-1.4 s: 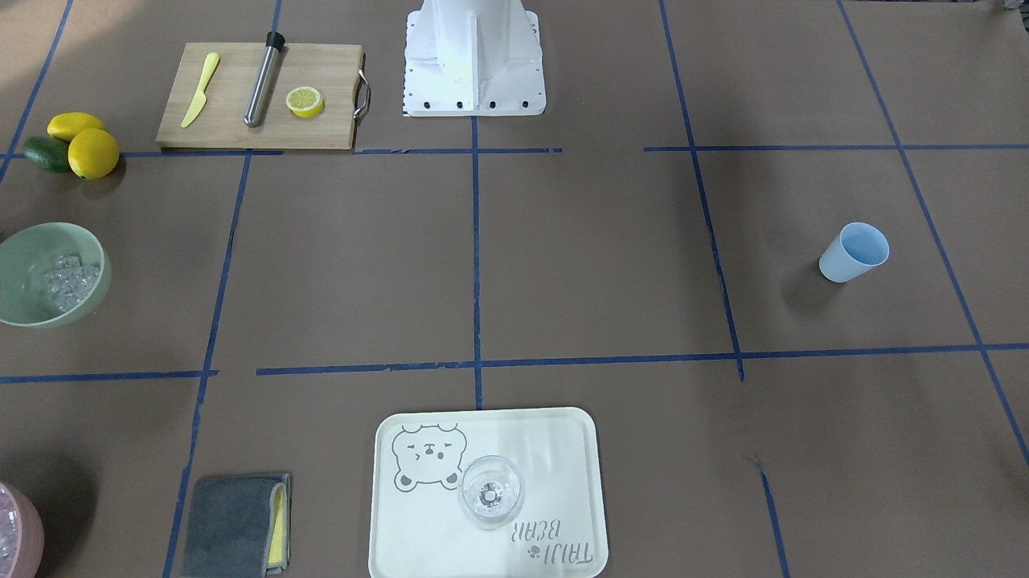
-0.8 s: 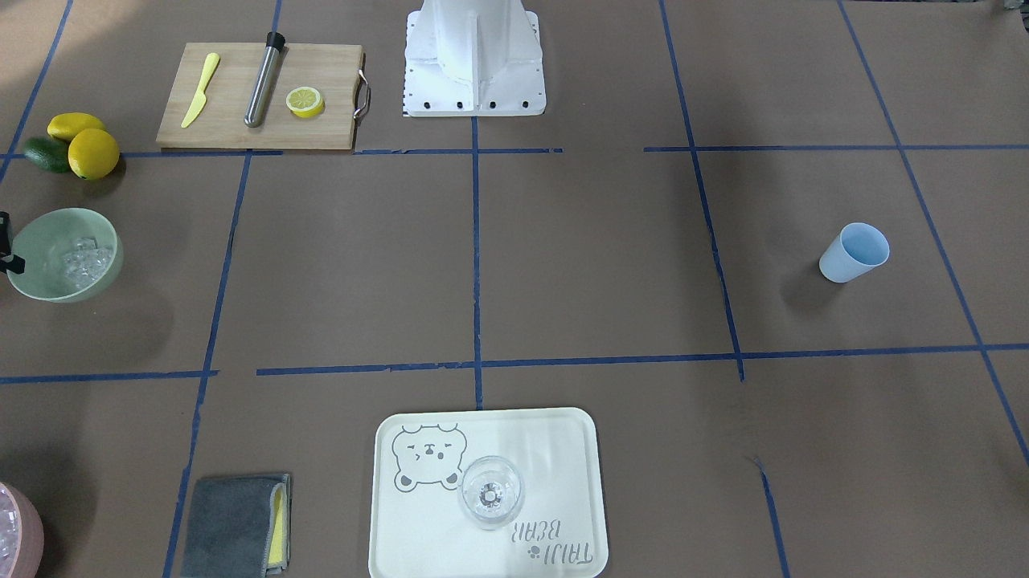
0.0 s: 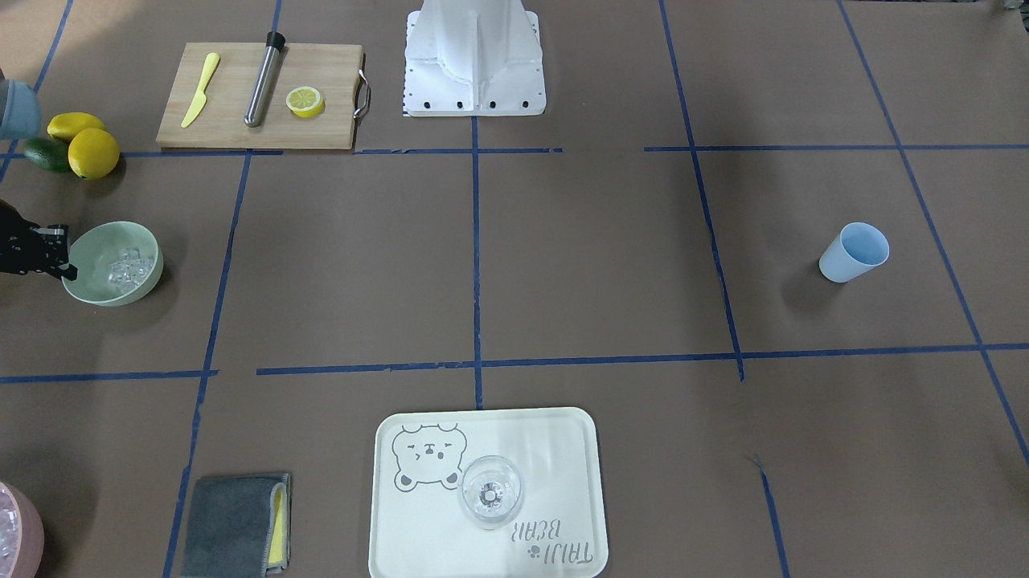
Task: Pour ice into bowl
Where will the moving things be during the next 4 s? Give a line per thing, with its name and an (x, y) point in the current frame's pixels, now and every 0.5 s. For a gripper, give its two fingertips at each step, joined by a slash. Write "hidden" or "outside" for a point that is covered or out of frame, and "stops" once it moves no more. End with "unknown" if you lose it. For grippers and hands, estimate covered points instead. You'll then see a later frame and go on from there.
robot's right gripper: (74, 277)/(72, 278) (75, 276)/(28, 289) outside outside outside outside outside outside outside

